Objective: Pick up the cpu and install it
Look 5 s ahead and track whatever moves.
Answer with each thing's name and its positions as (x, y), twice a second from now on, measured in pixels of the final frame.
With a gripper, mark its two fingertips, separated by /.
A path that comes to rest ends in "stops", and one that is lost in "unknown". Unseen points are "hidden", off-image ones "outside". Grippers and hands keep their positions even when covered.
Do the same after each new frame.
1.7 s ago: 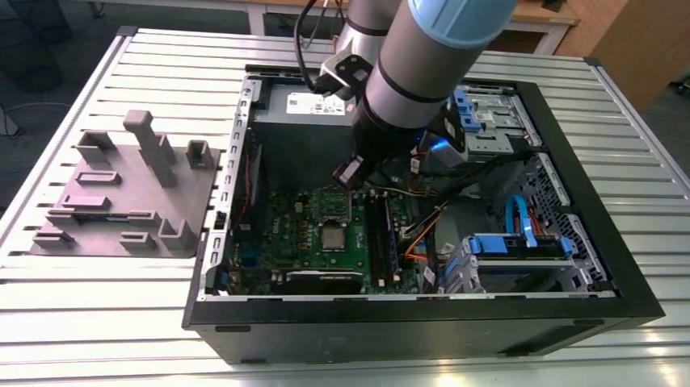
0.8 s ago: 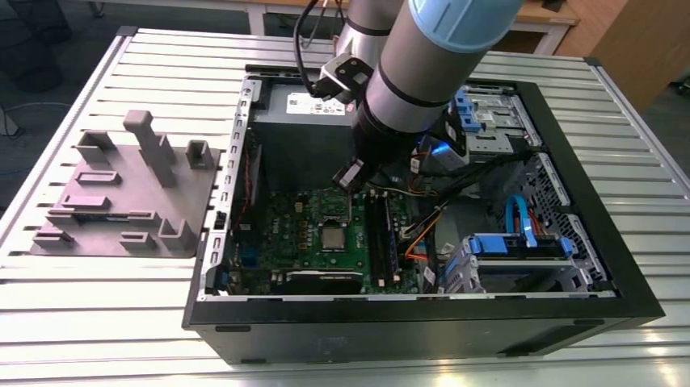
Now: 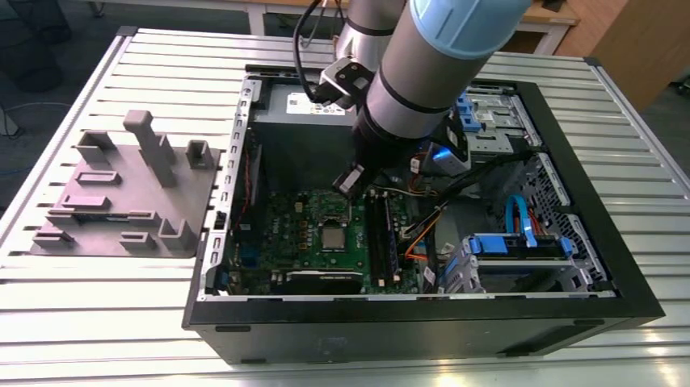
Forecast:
metal CPU socket cover: (333, 209) (333, 218) (333, 227) (333, 236) stops
gripper: (358, 194)/(357, 194) (358, 199)/(357, 199) (358, 202)/(357, 202) (357, 205)/(357, 205) (357, 206)/(357, 206) (356, 210)/(356, 210) (349, 214)/(348, 215) (339, 217)/(339, 217) stops

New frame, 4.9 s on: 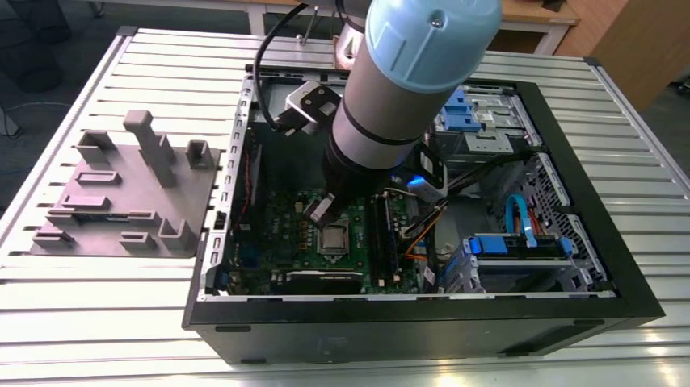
gripper: (335, 217)/(335, 217) (337, 217)/(336, 217) (347, 217)/(347, 217) (350, 215)/(350, 215) (354, 210)/(354, 210) (364, 206)/(364, 207) (370, 200)/(370, 200) (372, 195)/(372, 196) stops

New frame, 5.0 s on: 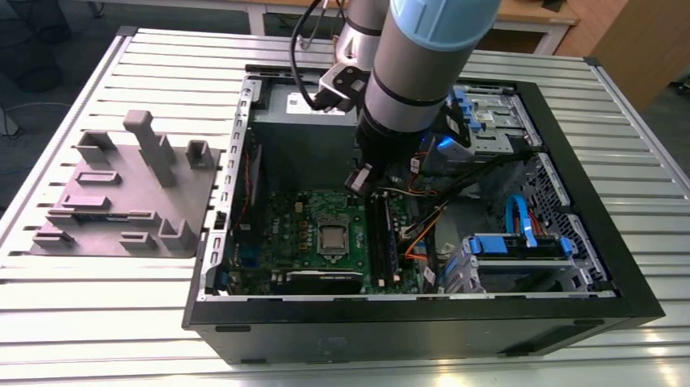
gripper: (370, 191)/(369, 191) (368, 191)/(368, 191) (366, 190)/(366, 190) (365, 190)/(365, 190) (364, 192)/(364, 192) (362, 195)/(361, 195) (361, 195)/(361, 195) stops

